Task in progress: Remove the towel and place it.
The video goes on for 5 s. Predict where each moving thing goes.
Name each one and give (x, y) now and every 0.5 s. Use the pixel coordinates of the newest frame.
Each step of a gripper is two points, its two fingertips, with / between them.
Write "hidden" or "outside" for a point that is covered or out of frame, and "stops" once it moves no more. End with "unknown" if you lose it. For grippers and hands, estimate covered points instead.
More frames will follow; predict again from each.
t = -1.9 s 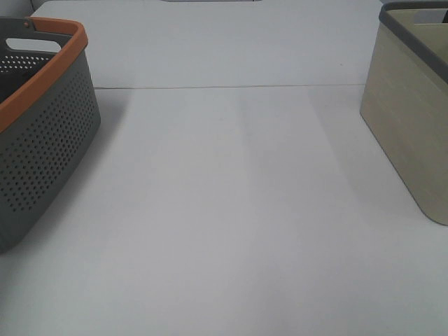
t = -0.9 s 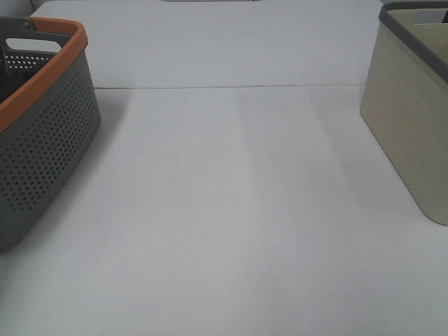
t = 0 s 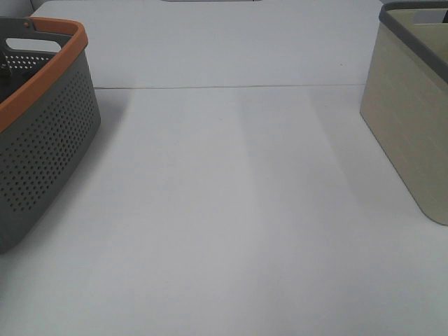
dark gray towel: (8, 85) (8, 85) (8, 85) (8, 80) (15, 50) (102, 28) (205, 50) (226, 62) (218, 55) (210, 59) (224, 66)
right gripper: outside outside outside outside outside outside outside (400, 94)/(400, 99) (342, 75)/(343, 78) (255, 88)/(255, 92) (212, 62)/(213, 65)

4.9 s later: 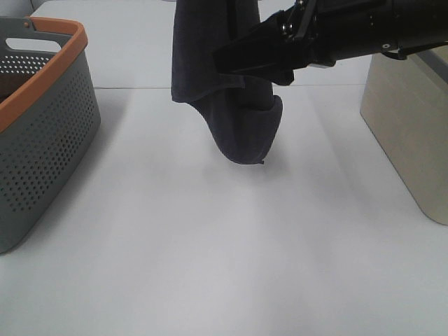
dark gray towel: (226, 66) (214, 65) (216, 59) (208, 62) (209, 71) (219, 64) (223, 60) (215, 65) (210, 70) (208, 67) (219, 67)
right gripper: (214, 60)/(215, 64) (203, 69)/(204, 73) (207, 63)/(208, 67) (190, 58)/(191, 62) (165, 67)/(166, 70) (179, 88)/(180, 92) (193, 93)/(194, 98) (178, 78)/(179, 82) (177, 91)/(177, 96) (183, 92)/(183, 96) (195, 89)/(196, 94)

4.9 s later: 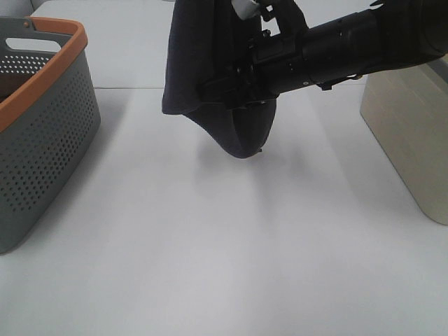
dark gray towel: (221, 67) (209, 69) (210, 70) (224, 78) (221, 75) (231, 68) (241, 61) (242, 55) (240, 50) (241, 71) (245, 110)
left gripper: outside outside outside outside outside outside outside outside (199, 8)/(204, 7) (190, 48)/(194, 47) (173, 114)/(178, 114)
right gripper: (197, 90)/(199, 94) (183, 85)/(180, 90) (180, 105)/(179, 113) (210, 117)/(212, 121) (252, 107)/(255, 111) (288, 64)/(292, 69) (324, 21)/(329, 27) (320, 15)/(325, 21) (303, 22)/(307, 27) (307, 58)/(311, 63) (326, 115)/(331, 118)

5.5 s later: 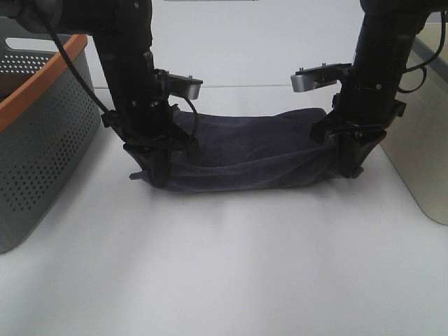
dark gray towel: (249, 152) (262, 171) (260, 183) stops
left gripper: (155, 184)/(161, 186) (168, 215)/(173, 217) (160, 228)/(171, 231) (137, 220)/(179, 246) (152, 165)/(199, 186) (97, 80)/(150, 92) outside outside outside outside outside
right gripper: (346, 175)/(351, 176) (369, 205)/(374, 206) (369, 214)/(375, 215) (339, 211)/(395, 200) (326, 127)/(384, 122) outside outside outside outside outside outside

